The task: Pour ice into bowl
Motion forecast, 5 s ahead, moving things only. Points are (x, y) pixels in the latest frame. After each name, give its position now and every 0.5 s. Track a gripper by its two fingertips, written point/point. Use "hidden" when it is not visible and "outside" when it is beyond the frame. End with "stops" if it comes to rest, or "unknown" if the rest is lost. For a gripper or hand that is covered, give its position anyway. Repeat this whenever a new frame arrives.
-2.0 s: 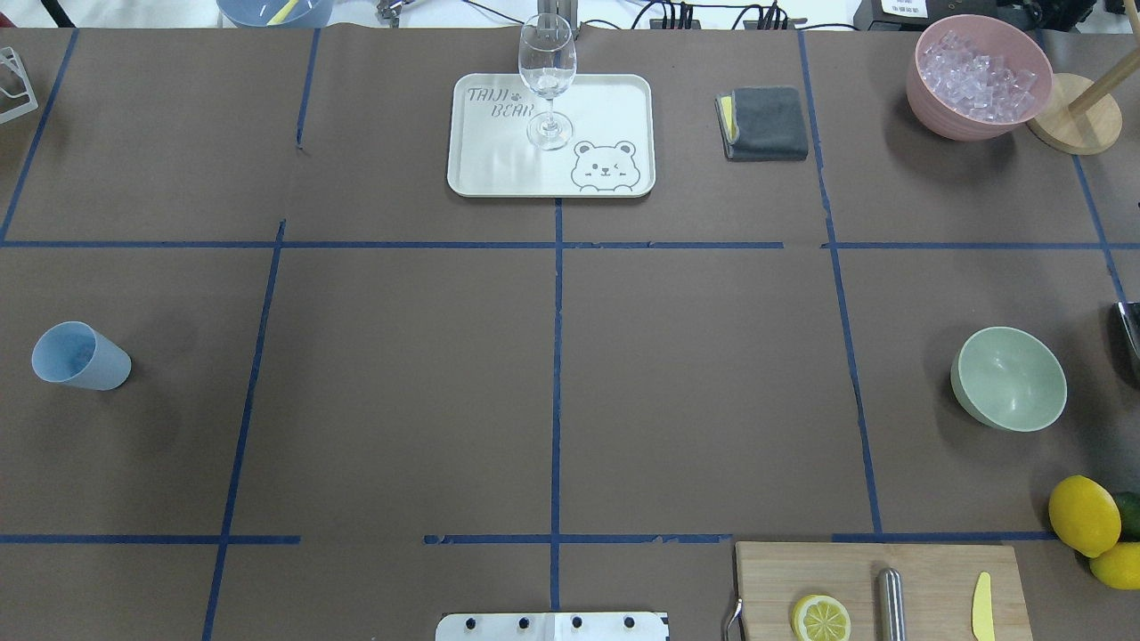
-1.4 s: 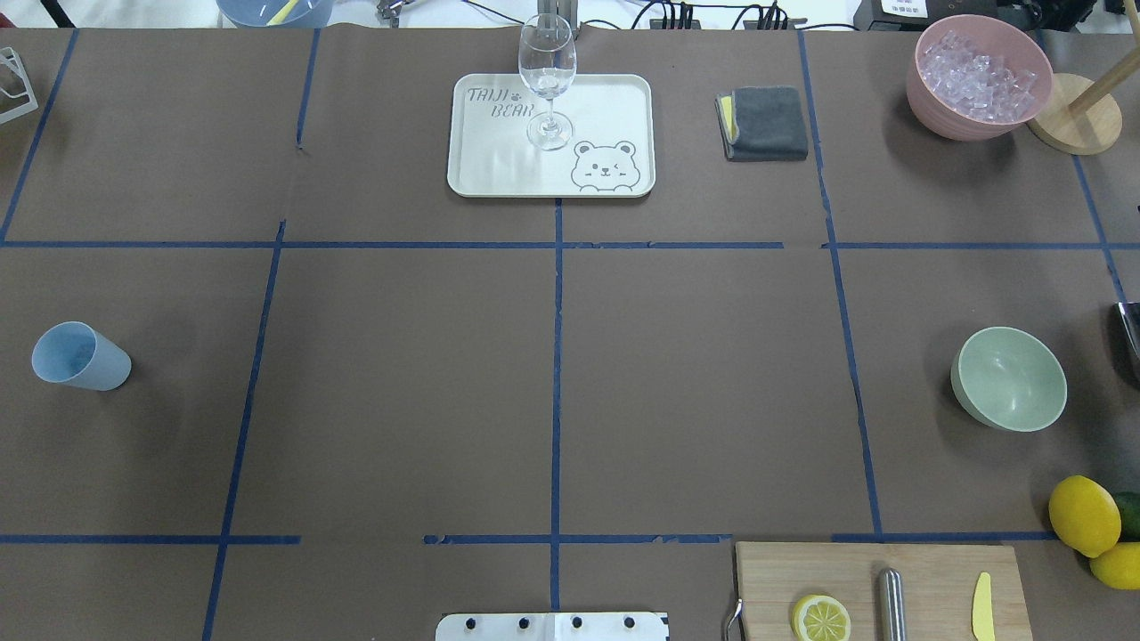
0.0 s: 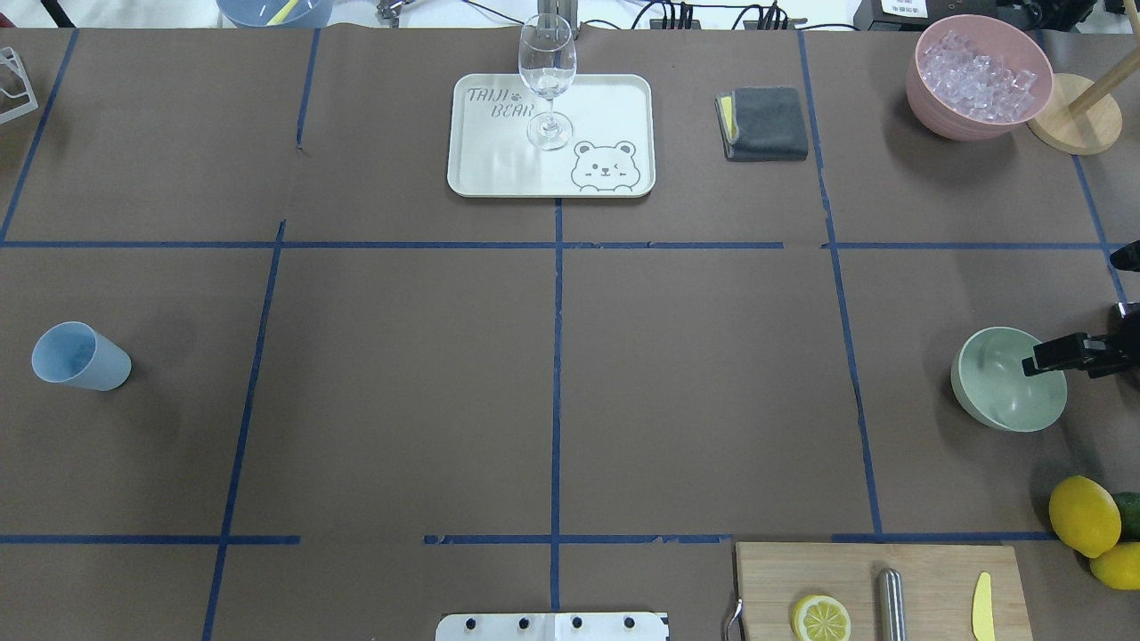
green bowl: (1008, 379) (1008, 379) (996, 378) (925, 338) (779, 302) (569, 316) (480, 331) (469, 339) stops
robot's left gripper: outside outside outside outside outside outside outside/(35, 245) outside/(32, 301) (10, 324)/(70, 330) (15, 352)/(80, 357) (33, 382)/(102, 387)
robot's right gripper: (1027, 367)/(1087, 369) (1024, 379)/(1068, 379) (1039, 381)/(1042, 381) (963, 335)/(965, 336) (727, 315)/(730, 316) (558, 343)/(561, 344) (515, 355)/(518, 356) (499, 349)/(521, 358) (522, 281)/(582, 310) (545, 273)/(608, 302) (554, 274)/(617, 301)

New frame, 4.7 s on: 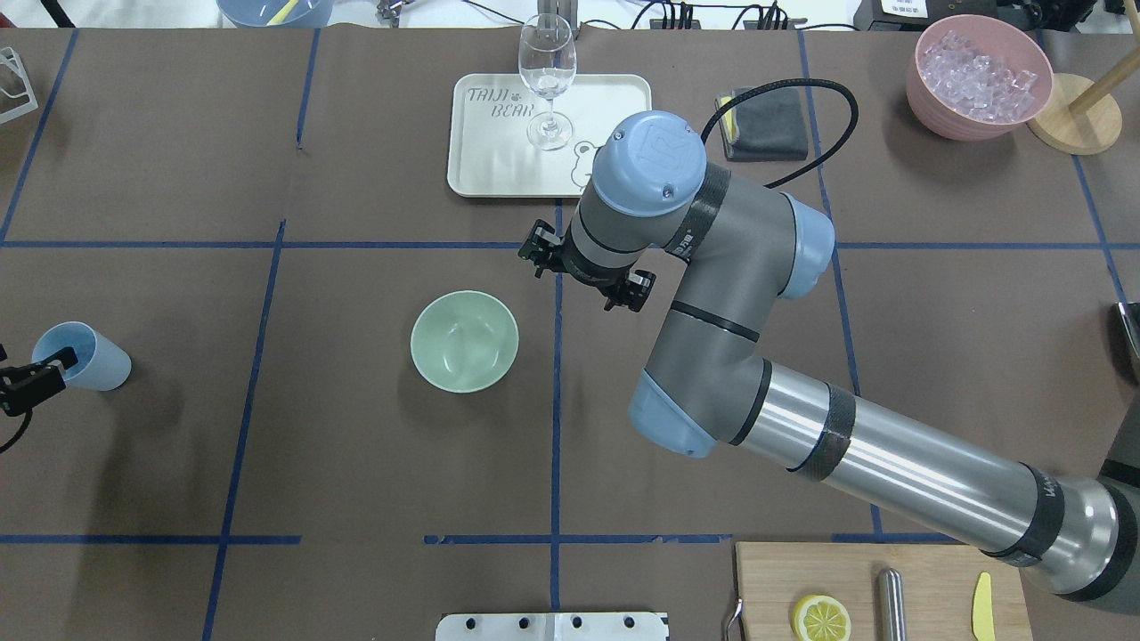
light blue cup: (80, 356) (80, 356) (80, 356) (79, 355) (76, 352) (87, 345) (149, 313) (232, 290) (333, 290) (388, 307) (397, 311)
small pile of ice cubes: hidden hidden hidden hidden hidden hidden hidden (235, 295) (333, 293) hidden hidden
robot's left gripper: (26, 365)/(92, 371) (34, 382)/(102, 385) (62, 369)/(127, 369) (74, 363)/(139, 363) (68, 356)/(133, 355) (71, 346)/(131, 344) (108, 314)/(157, 316) (231, 268)/(281, 284) (322, 257)/(368, 287) (376, 274)/(400, 311) (392, 266)/(391, 299)
robot's right gripper: (549, 274)/(612, 302) (558, 270)/(622, 296) (594, 251)/(660, 277) (644, 256)/(713, 279) (649, 255)/(717, 277) (650, 255)/(719, 277) (658, 254)/(727, 276) (713, 253)/(781, 277) (764, 250)/(833, 272) (801, 244)/(871, 266) (805, 238)/(875, 260)

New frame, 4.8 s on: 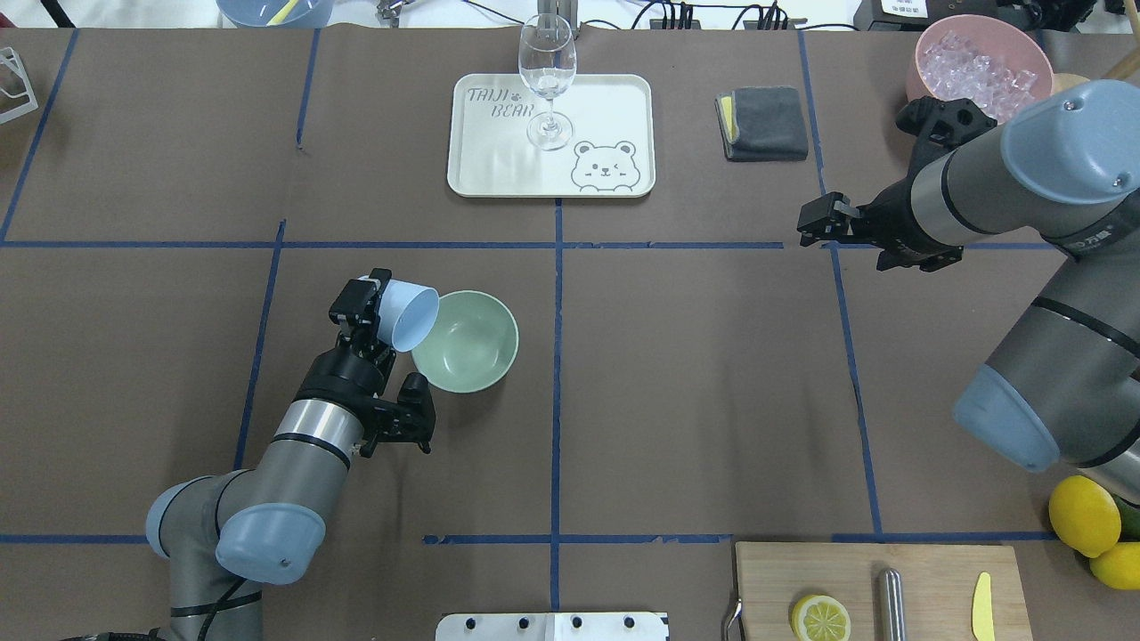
light blue cup: (399, 313) (393, 306) (388, 299) (383, 294) (376, 296) (352, 309) (292, 319) (184, 324) (95, 330) (62, 334) (75, 336)
robot's left gripper: (388, 272)/(396, 307) (401, 263)/(389, 293) (396, 261)/(376, 287) (394, 257)/(373, 283) (359, 252)/(362, 283) (341, 272)/(370, 306) (281, 299)/(326, 325) (164, 318)/(215, 325) (78, 331)/(130, 329) (56, 326)/(107, 320) (76, 331)/(126, 326)
robot's right gripper: (805, 239)/(875, 261) (806, 236)/(875, 258) (820, 227)/(889, 251) (825, 221)/(894, 245) (829, 215)/(898, 240) (831, 212)/(900, 236) (830, 210)/(899, 234) (835, 206)/(905, 229) (893, 190)/(968, 209) (906, 186)/(981, 204) (906, 186)/(981, 204)

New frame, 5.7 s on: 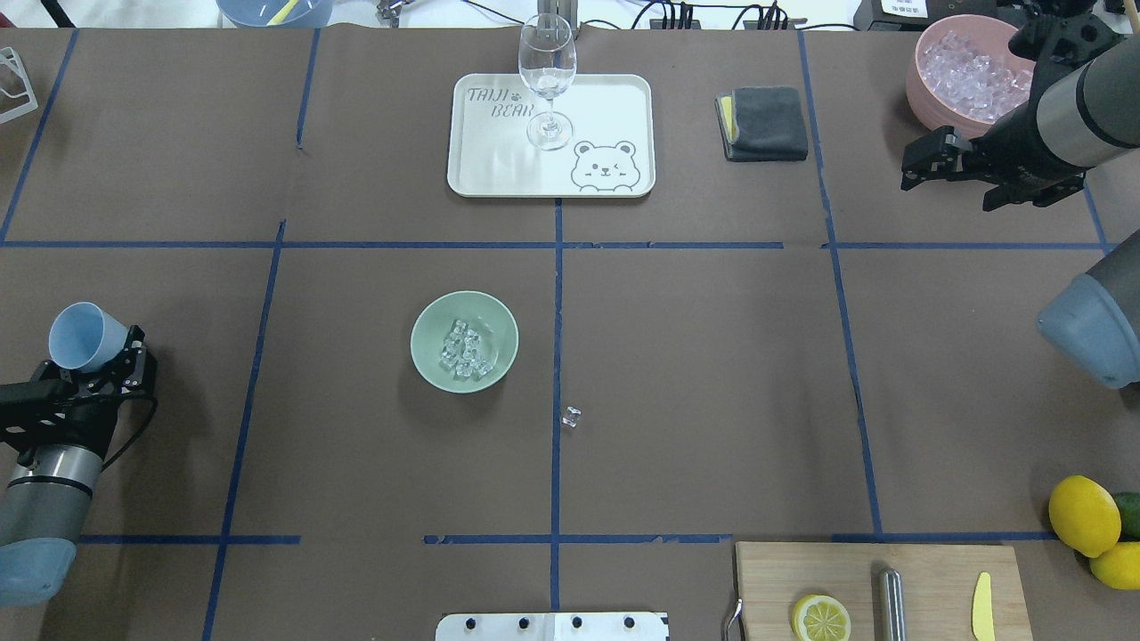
green bowl: (465, 342) (465, 342) (465, 342) (465, 342) (465, 342) (465, 342) (465, 342) (465, 342) (465, 342) (465, 342) (523, 337)
small pile of ice cubes: (467, 351) (467, 351) (467, 351) (467, 351) (467, 351) (467, 351) (467, 351) (467, 351) (467, 351) (467, 351) (522, 346)
robot's left gripper: (92, 334)/(141, 329) (91, 343)/(149, 339) (73, 355)/(145, 356) (53, 390)/(126, 405) outside/(61, 401) outside outside outside stops
robot's right gripper: (906, 184)/(981, 202) (907, 180)/(983, 200) (902, 176)/(980, 196) (899, 176)/(977, 197) (896, 179)/(974, 201) (791, 203)/(866, 228) (638, 239)/(709, 271) (519, 272)/(583, 304) (490, 327)/(553, 353) (493, 355)/(549, 378) (514, 355)/(520, 357)

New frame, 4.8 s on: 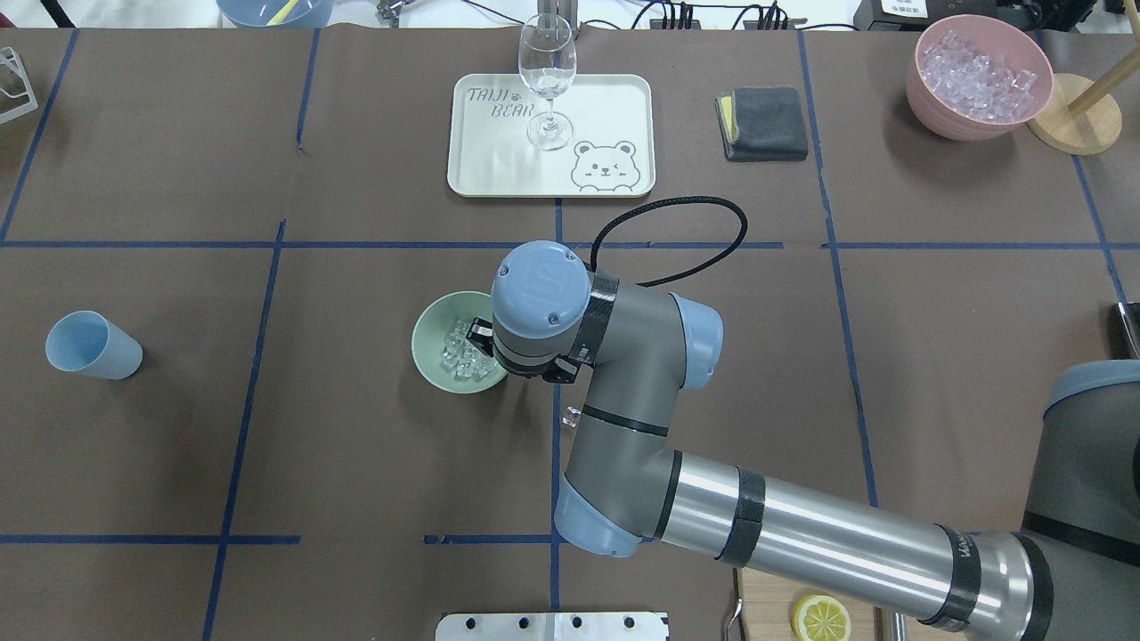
green bowl: (465, 342) (618, 328) (771, 314) (899, 304) (908, 313) (917, 321) (921, 326) (926, 330) (931, 334) stops
small pile of ice cubes: (467, 351) (613, 339) (760, 327) (883, 318) (891, 327) (898, 335) (901, 339) (906, 343) (911, 345) stops
robot's right gripper: (508, 360)/(531, 370) (559, 328)/(562, 329) (757, 314)/(760, 315) (964, 321)/(967, 322) (989, 330)/(992, 331) (961, 333)/(964, 333) (960, 337)/(963, 338) (966, 341)/(969, 342) (972, 345)/(976, 345) (985, 342)/(1024, 350) (1068, 303)/(1134, 317)

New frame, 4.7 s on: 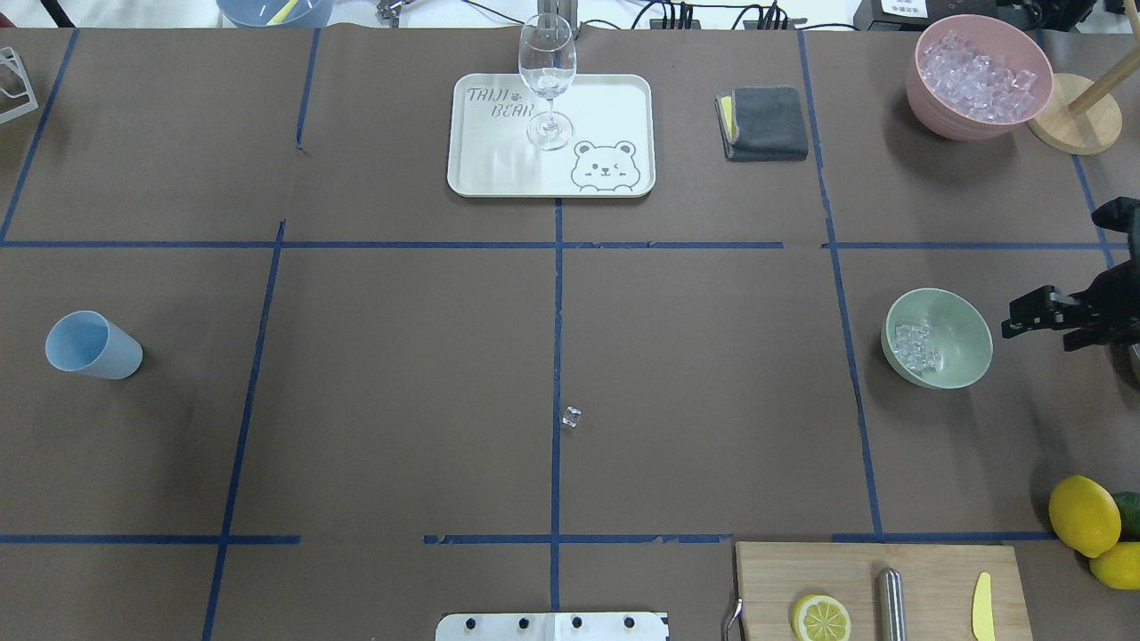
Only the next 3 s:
robot's right gripper: (1005, 333)/(1058, 343) (1109, 293)/outside outside outside outside stops

